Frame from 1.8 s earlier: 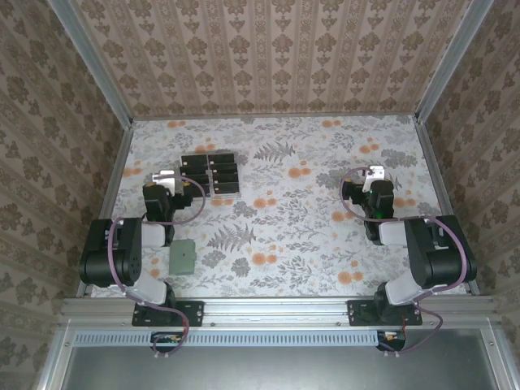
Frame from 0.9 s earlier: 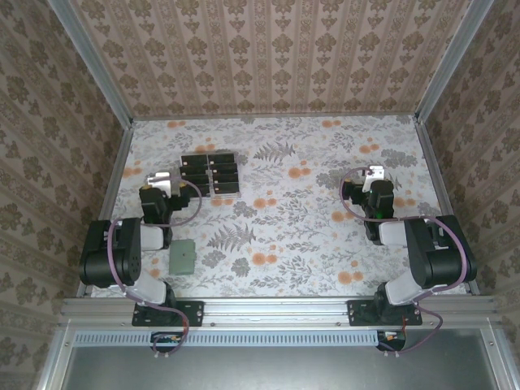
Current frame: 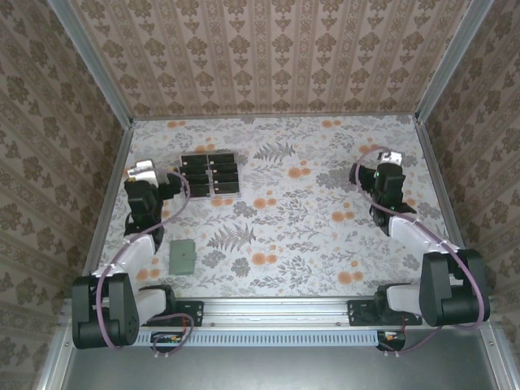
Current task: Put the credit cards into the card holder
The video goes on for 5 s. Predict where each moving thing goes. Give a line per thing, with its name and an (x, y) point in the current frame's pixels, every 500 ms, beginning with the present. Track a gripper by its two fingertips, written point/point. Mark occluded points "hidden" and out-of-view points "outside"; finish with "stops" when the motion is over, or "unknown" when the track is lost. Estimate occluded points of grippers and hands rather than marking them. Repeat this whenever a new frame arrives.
clear rack of black cards: (210, 175) (210, 175) (210, 175) (231, 175) (258, 174) (292, 173) (316, 174) stops
green card holder wallet: (182, 257) (182, 257) (182, 257) (182, 257) (182, 257) (182, 257) (182, 257) (182, 257) (182, 257) (182, 257) (203, 246)
robot's left gripper: (139, 176)/(169, 169) (155, 168)/(180, 158) (171, 172)/(192, 161) (197, 171)/(218, 162) (229, 171)/(250, 165) (263, 168)/(284, 165) (278, 167)/(300, 164) (203, 188)/(230, 178) (164, 251)/(190, 234) (165, 261)/(191, 245) (187, 251)/(212, 237)
robot's right gripper: (360, 166)/(389, 173) (325, 181)/(352, 186) (309, 200)/(336, 203) (311, 199)/(337, 203) (308, 196)/(335, 200) (315, 188)/(341, 196) (320, 185)/(346, 194) (307, 195)/(333, 200) (298, 202)/(323, 205) stops

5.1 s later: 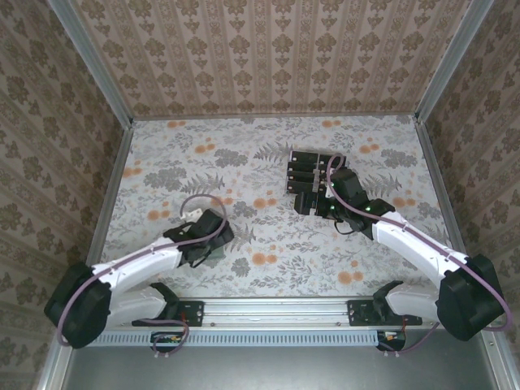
green card holder wallet: (210, 243) (219, 239) (219, 239) (220, 238) (235, 232) (249, 225) (257, 221) (257, 221) (257, 221) (259, 218) (261, 212)
robot's left gripper: (198, 243)/(224, 230) (241, 220)/(267, 211) (198, 238)/(224, 226) (204, 247)/(230, 236) (233, 233)/(259, 225) (238, 218)/(264, 209) (190, 219)/(214, 204) (187, 218)/(210, 202) (189, 218)/(211, 202) (190, 217)/(212, 202) (195, 215)/(216, 200)
robot's right gripper: (298, 202)/(323, 205) (302, 204)/(328, 207) (305, 205)/(331, 209) (304, 208)/(330, 212) (304, 208)/(330, 211) (305, 213)/(332, 216) (274, 218)/(290, 212) (254, 221)/(266, 214) (257, 221)/(267, 214) (263, 215)/(265, 214) (267, 207)/(267, 206)

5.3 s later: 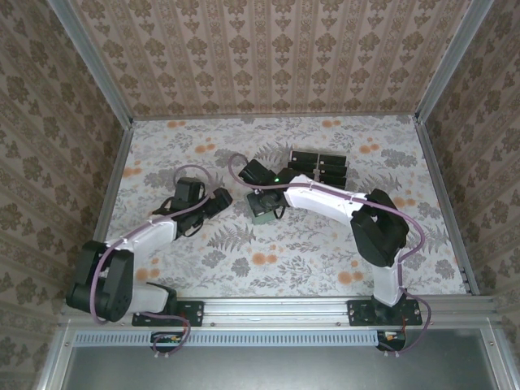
green card holder wallet: (261, 208) (258, 211) (258, 212) (258, 213) (259, 214) (259, 214) (258, 214) (258, 216) (259, 224) (262, 231) (262, 232)
robot's left gripper: (206, 212)/(227, 198) (226, 207)/(244, 193) (236, 203)/(247, 189) (247, 196)/(247, 196) (249, 196)/(249, 196) (250, 195)/(250, 194) (250, 194)/(251, 194) (250, 193)/(250, 193) (245, 208)/(249, 205) (235, 212)/(250, 208) (231, 220)/(251, 221)
robot's right gripper: (262, 204)/(263, 203) (257, 207)/(258, 207) (255, 205)/(255, 205) (262, 208)/(263, 207) (266, 205)/(280, 203) (255, 207)/(270, 206) (262, 210)/(264, 209) (282, 213)/(282, 213) (284, 220)/(285, 220) (290, 230)/(293, 230) (287, 227)/(295, 228)

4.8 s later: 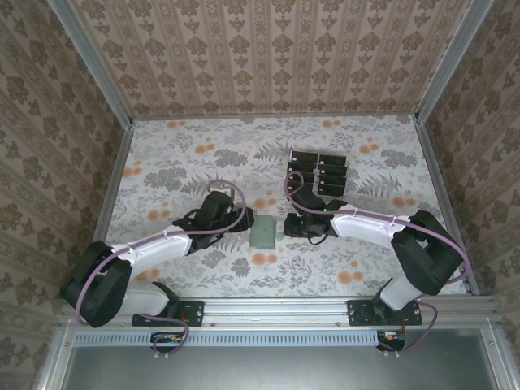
robot's left gripper: (231, 216)/(249, 214) (232, 222)/(252, 224) (238, 213)/(260, 215) (239, 214)/(262, 215) (241, 214)/(265, 215) (238, 217)/(261, 218) (225, 229)/(248, 228) (221, 232)/(244, 230) (214, 230)/(238, 230) stops
robot's right gripper: (288, 229)/(296, 229) (288, 228)/(293, 228) (283, 222)/(284, 222) (276, 214)/(277, 214) (275, 213)/(276, 213) (279, 215)/(279, 215) (296, 230)/(297, 230) (298, 230)/(299, 230) (300, 226)/(300, 227) (291, 218)/(305, 221) (266, 222)/(283, 223)

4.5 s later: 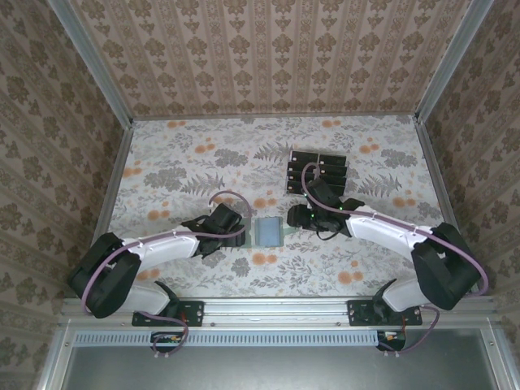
robot's left gripper: (214, 232)/(238, 233) (214, 232)/(238, 233) (214, 232)/(238, 232) (214, 232)/(238, 233) (214, 233)/(238, 233) (214, 233)/(238, 233) (208, 234)/(232, 231) (197, 241)/(221, 236) (191, 243)/(215, 236) (199, 236)/(223, 232) (204, 233)/(228, 230)
robot's right gripper: (291, 219)/(305, 221) (266, 222)/(283, 223) (260, 229)/(276, 230) (261, 231)/(277, 232) (258, 231)/(273, 232) (250, 229)/(265, 231) (246, 227)/(261, 229) (233, 225)/(247, 227) (226, 225)/(242, 226) (256, 221)/(274, 222) (260, 228)/(277, 229)

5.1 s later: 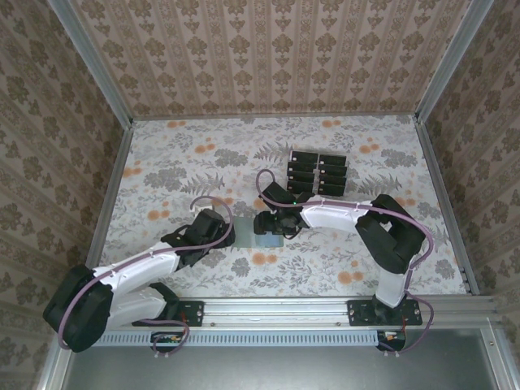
robot's left gripper: (204, 233)/(228, 230) (204, 233)/(228, 230) (204, 233)/(228, 230) (192, 238)/(216, 233) (192, 238)/(216, 232) (193, 240)/(217, 234) (197, 238)/(220, 233) (199, 237)/(222, 232) (200, 235)/(223, 231) (197, 237)/(221, 232) (194, 237)/(217, 232)
robot's right gripper: (260, 229)/(277, 229) (251, 229)/(268, 230) (241, 226)/(257, 227) (224, 226)/(240, 228) (204, 212)/(220, 213) (221, 212)/(238, 213) (251, 222)/(269, 222) (251, 224)/(269, 224) (239, 229)/(256, 229) (230, 230)/(246, 230) (225, 227)/(241, 228)

